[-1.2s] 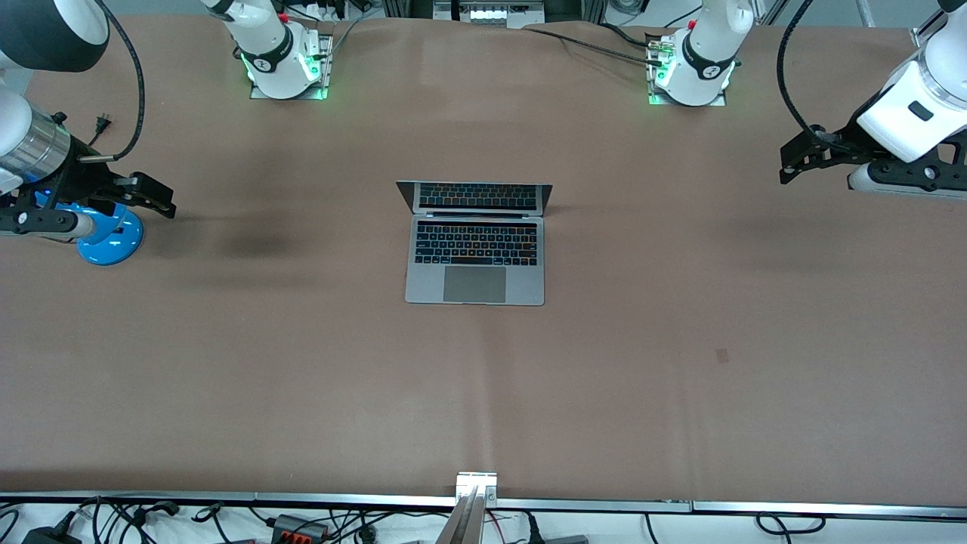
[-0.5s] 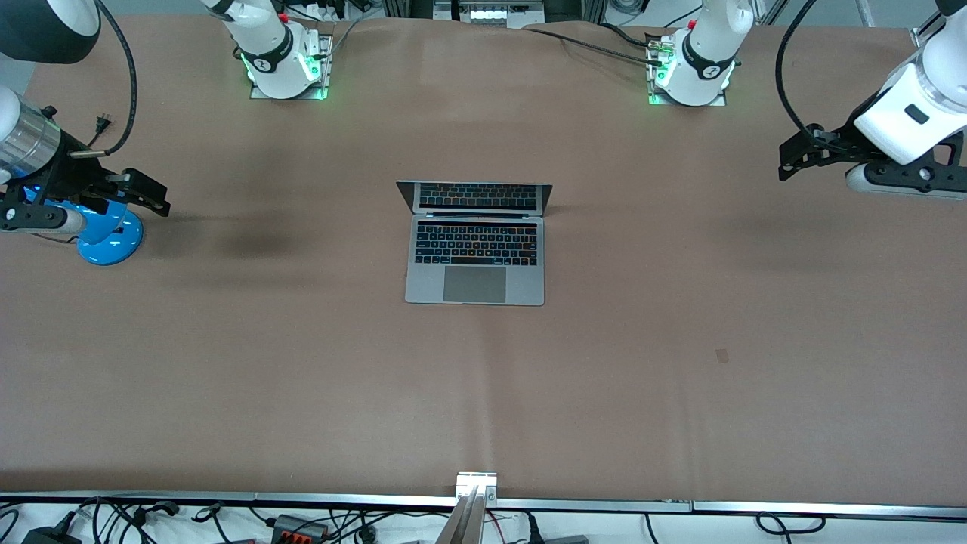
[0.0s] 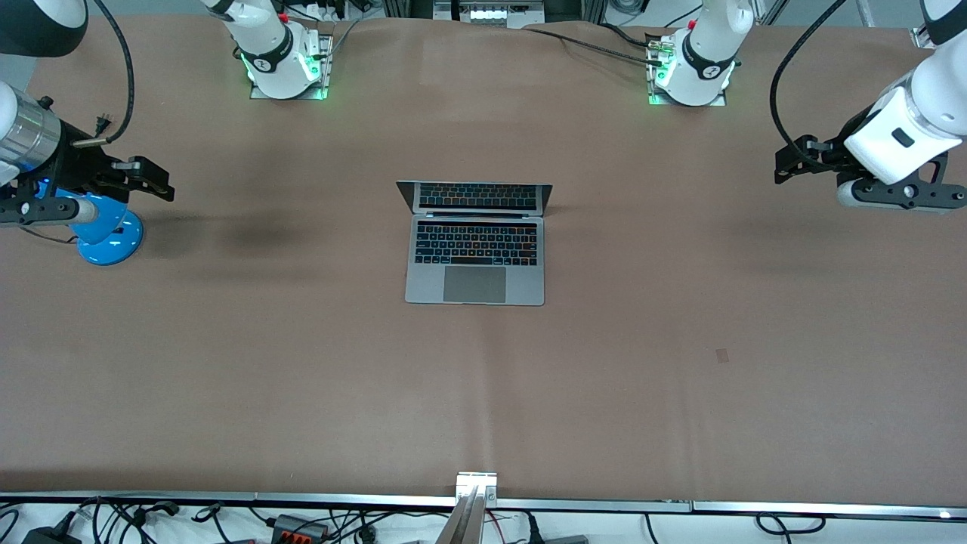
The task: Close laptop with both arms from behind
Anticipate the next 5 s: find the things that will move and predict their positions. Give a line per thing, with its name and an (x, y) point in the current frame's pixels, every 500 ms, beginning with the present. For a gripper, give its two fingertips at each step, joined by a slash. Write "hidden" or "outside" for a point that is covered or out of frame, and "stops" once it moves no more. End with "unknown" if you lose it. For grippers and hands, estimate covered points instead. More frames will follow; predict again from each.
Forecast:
robot's left gripper: (777, 178)/(835, 183) (775, 177)/(798, 180) (706, 156)/(707, 156) (620, 109)/(620, 109) (581, 118)/(582, 118) (551, 158)/(551, 158) (529, 184)/(530, 184) (521, 196)/(521, 196) (518, 223)/(519, 223) (525, 254)/(525, 254) (525, 268)/(525, 268)
robot's right gripper: (129, 198)/(171, 195) (207, 200)/(208, 200) (306, 182)/(306, 182) (375, 156)/(375, 156) (403, 157)/(403, 157) (412, 176)/(412, 176) (420, 192)/(421, 192) (418, 213)/(418, 213) (426, 238)/(426, 238) (429, 254)/(429, 254) (429, 262)/(429, 262)

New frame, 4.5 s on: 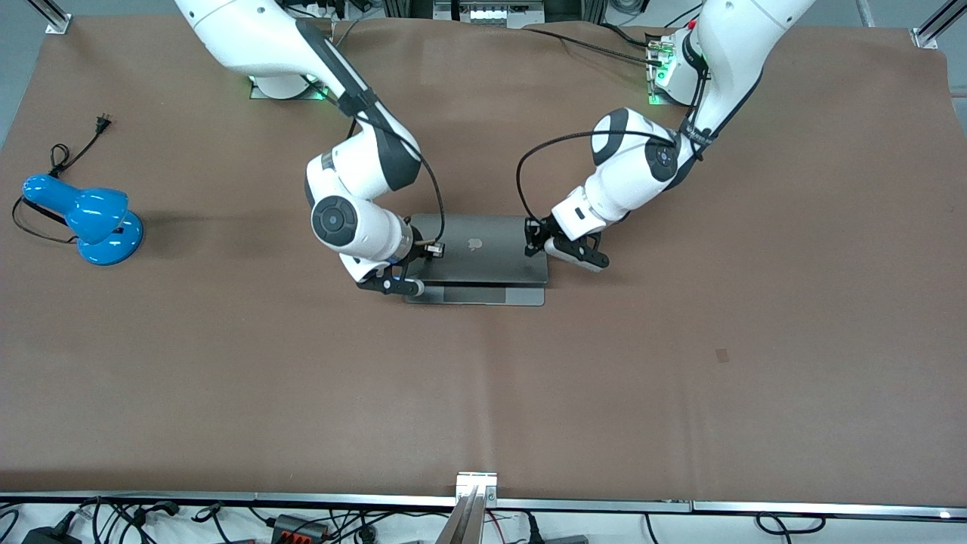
robot's left gripper: (525, 252)/(525, 252) (524, 267)/(525, 267) (529, 274)/(530, 274) (530, 275)/(530, 275) (533, 277)/(534, 277) (562, 249)/(563, 249) (643, 236)/(644, 236) (726, 213)/(746, 218) (784, 195)/(846, 199) (811, 183)/(875, 182) (802, 179)/(866, 182)
robot's right gripper: (429, 253)/(429, 253) (429, 262)/(430, 262) (428, 268)/(428, 268) (427, 272)/(427, 272) (386, 288)/(386, 288) (306, 259)/(307, 259) (181, 220)/(182, 219) (185, 212)/(186, 212) (136, 211)/(167, 208) (95, 223)/(149, 219) (82, 224)/(138, 222)

